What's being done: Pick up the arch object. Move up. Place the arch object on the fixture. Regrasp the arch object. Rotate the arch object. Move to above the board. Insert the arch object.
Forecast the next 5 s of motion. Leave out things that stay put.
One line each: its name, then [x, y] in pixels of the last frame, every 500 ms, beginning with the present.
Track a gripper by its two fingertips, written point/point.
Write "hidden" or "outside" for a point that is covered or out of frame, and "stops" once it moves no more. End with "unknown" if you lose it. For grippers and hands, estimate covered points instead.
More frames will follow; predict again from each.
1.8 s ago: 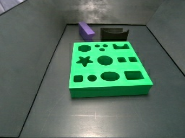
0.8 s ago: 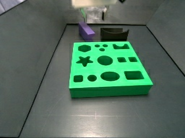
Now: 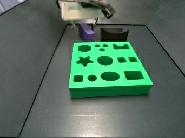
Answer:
purple arch block: [86, 32] [85, 33] [85, 33] [86, 32] [86, 27] [85, 18] [85, 7] [89, 2] [96, 1] [104, 0] [109, 0]
gripper: [92, 32]/[77, 34] [88, 38]/[81, 39] [87, 38]/[80, 39] [88, 37]/[81, 38] [88, 31]/[81, 32] [88, 23]/[81, 24] [88, 12]/[80, 12] [90, 1]/[81, 1] [99, 0]/[90, 1] [108, 0]/[99, 1] [115, 1]/[106, 2]

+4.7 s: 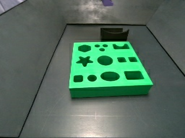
purple arch block: [107, 0] [111, 0] [115, 0] [116, 2] [116, 7] [116, 20] [117, 23] stops
gripper: [111, 0]/[102, 1] [119, 3]/[110, 4] [122, 4]/[113, 4] [123, 4]/[114, 4] [121, 13]/[113, 13] [119, 30]/[112, 29] [119, 33]/[112, 33] [125, 32]/[108, 31] [128, 18]/[109, 18] [133, 7]/[112, 5] outside

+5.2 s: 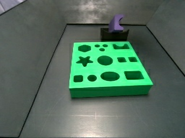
purple arch block: [116, 24] [116, 24] [116, 24] [116, 24] [116, 24] [116, 24] [116, 24] [116, 24] [115, 23] [111, 13] [103, 6]
gripper: outside outside outside outside outside outside [131, 6]/[110, 5] [128, 21]/[109, 21] [121, 28]/[113, 28] [115, 14]/[107, 14] outside

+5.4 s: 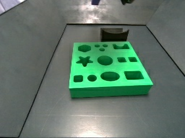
purple arch block: [97, 0] [89, 0] [83, 0] [84, 0] [84, 4] [83, 12] [83, 20] [84, 26] stops
gripper: outside outside outside outside outside outside [87, 10]/[78, 10] [88, 19]/[79, 19] [88, 19]/[79, 19] [93, 19]/[74, 18] [93, 4]/[73, 4]

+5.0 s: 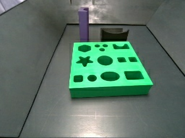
purple arch block: [84, 26] [84, 26] [84, 26] [84, 26] [84, 26] [84, 26] [84, 26] [84, 22] [84, 13] [83, 5] [82, 0]
gripper: [93, 4]/[73, 4] [92, 3]/[73, 2] [90, 4]/[75, 1] [88, 5]/[77, 1] [84, 5]/[81, 0] [82, 6]/[82, 1] [82, 18]/[83, 12] [83, 20]/[83, 17] [82, 6]/[82, 4] outside outside

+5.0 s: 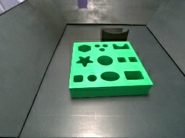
purple arch block: [82, 0] hidden hidden hidden hidden [90, 0] [88, 0] [98, 5] [108, 18] [115, 23] [121, 27]
gripper: outside outside outside outside outside outside outside outside [115, 12]/[103, 12] [120, 20]/[109, 19] [129, 22]/[118, 22]

